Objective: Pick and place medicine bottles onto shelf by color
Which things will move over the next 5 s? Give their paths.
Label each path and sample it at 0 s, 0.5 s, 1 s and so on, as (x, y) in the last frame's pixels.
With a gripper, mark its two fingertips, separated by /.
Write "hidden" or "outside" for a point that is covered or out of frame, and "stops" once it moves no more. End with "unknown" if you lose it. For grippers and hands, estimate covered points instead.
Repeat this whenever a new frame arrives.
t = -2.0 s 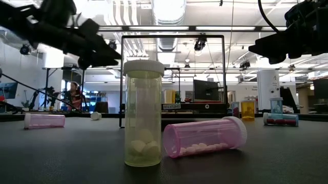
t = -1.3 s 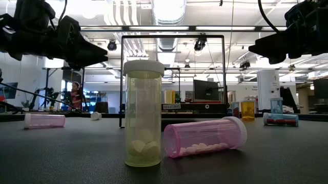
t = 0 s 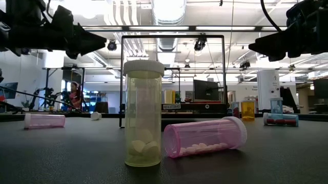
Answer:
left gripper: (105, 45)/(107, 40) (99, 44)/(101, 40) (95, 42)/(96, 39) (90, 42)/(91, 40) (89, 45)/(89, 43) (90, 49)/(91, 48) (92, 55)/(93, 53) (92, 59)/(93, 57) (90, 57)/(91, 55) (90, 55)/(91, 54) (91, 60)/(92, 58)
right gripper: (249, 45)/(249, 48) (249, 45)/(249, 48) (248, 50)/(248, 53) (244, 60)/(245, 62) (239, 60)/(240, 66) (250, 68)/(256, 73) (260, 76)/(269, 80) (261, 78)/(269, 81) (264, 79)/(273, 83) (267, 82)/(278, 87) (269, 87)/(280, 90)

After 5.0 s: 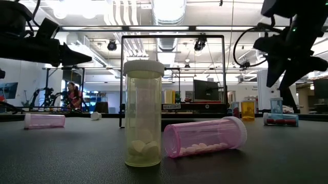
light blue pill bottle: (277, 109) (276, 109) (275, 109) (275, 109) (275, 109) (275, 109) (275, 109) (274, 109) (265, 105) (250, 98) (226, 88)
right gripper: (269, 87)/(280, 90) (267, 95)/(278, 95) (259, 87)/(274, 86) (258, 91)/(282, 88) (258, 99)/(287, 97) (260, 104)/(285, 103) (265, 108)/(284, 107) (266, 109)/(280, 108) (258, 105)/(271, 104) (244, 97)/(256, 96) (221, 86)/(231, 87)

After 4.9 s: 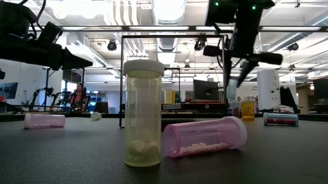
light blue pill bottle: (232, 88) (203, 84) (187, 87) (175, 90) (173, 92) (172, 94) (171, 95) (170, 95) stops
right gripper: (227, 86)/(237, 87) (199, 82)/(208, 83) (181, 85)/(191, 86) (170, 89)/(179, 89) (167, 91)/(176, 91) (166, 94)/(175, 93) (166, 92)/(176, 91) (179, 85)/(191, 85) (210, 75)/(224, 74) (240, 65)/(257, 64) (272, 69)/(298, 70)

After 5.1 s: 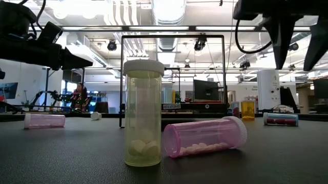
pink pill bottle: (146, 110) (146, 110) (146, 110) (146, 110) (146, 110) (146, 110) (146, 110) (147, 110) (209, 66) (272, 31) (259, 33)
right gripper: (279, 70)/(306, 71) (234, 56)/(261, 62) (189, 43)/(215, 53) (151, 36)/(184, 51) (132, 57)/(176, 72) (129, 79)/(170, 90) (132, 86)/(164, 95) (135, 89)/(158, 95) (191, 45)/(217, 52) (257, 15)/(282, 19) (253, 22)/(266, 26)

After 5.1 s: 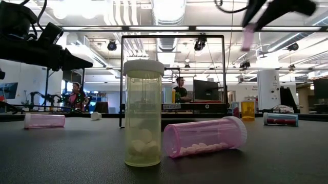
pink pill bottle: (248, 37) (199, 65) (183, 75) (173, 82) (173, 82) (174, 86) (173, 89) (172, 92) stops
right gripper: (243, 27)/(255, 31) (195, 56)/(204, 59) (178, 67)/(188, 69) (167, 73)/(178, 75) (167, 74)/(178, 76) (168, 77)/(179, 80) (167, 81)/(179, 84) (166, 84)/(178, 86) stops

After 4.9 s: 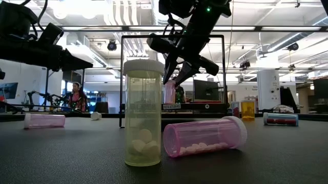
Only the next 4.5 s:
right gripper: (164, 84)/(175, 87) (165, 77)/(180, 82) (167, 70)/(185, 77) (201, 68)/(219, 74) (240, 74)/(257, 76) (257, 92)/(272, 93) (271, 107)/(282, 106) (281, 118)/(288, 120) (281, 123)/(286, 126) (279, 124)/(282, 127)

